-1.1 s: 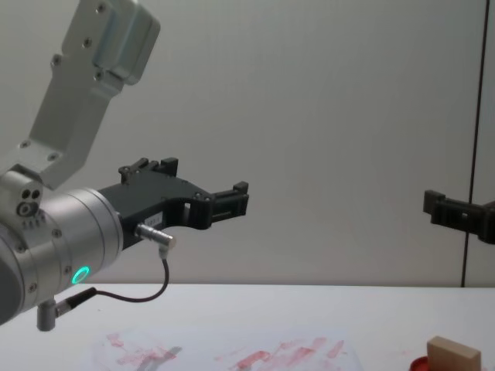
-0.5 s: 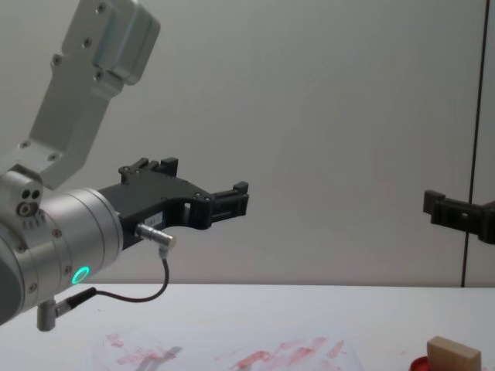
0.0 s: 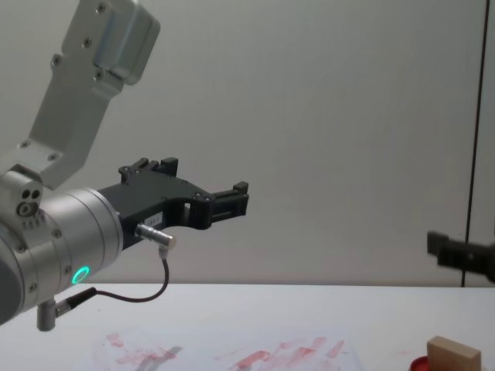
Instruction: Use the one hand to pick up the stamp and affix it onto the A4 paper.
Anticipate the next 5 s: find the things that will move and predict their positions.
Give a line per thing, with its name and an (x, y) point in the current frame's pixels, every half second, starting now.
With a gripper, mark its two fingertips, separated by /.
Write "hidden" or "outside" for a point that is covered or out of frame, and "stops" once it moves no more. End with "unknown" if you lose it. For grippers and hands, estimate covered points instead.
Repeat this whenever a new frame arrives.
wooden block stamp: (453, 359) (453, 359) (453, 359) (453, 359) (448, 353) (424, 333) (390, 339) (370, 362) hidden hidden hidden
right gripper: (435, 242)/(493, 221) (449, 317)/(493, 290) (441, 354)/(489, 325) (439, 369)/(472, 348) (444, 358)/(464, 347) (419, 339)/(440, 328) (386, 343)/(407, 335) (367, 363)/(387, 361) outside outside outside

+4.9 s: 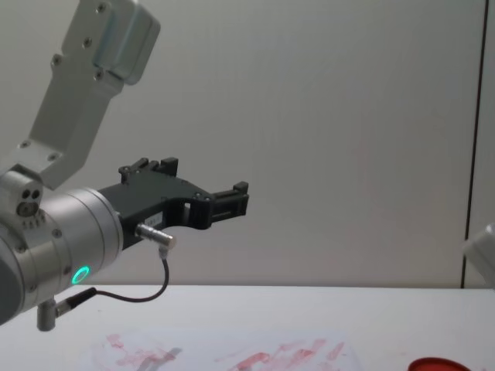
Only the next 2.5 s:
wooden block stamp: hidden hidden hidden (451, 334) (451, 345) (452, 356)
right gripper: outside outside outside (442, 337)/(468, 326) (435, 342)/(472, 324) (427, 346)/(476, 323)

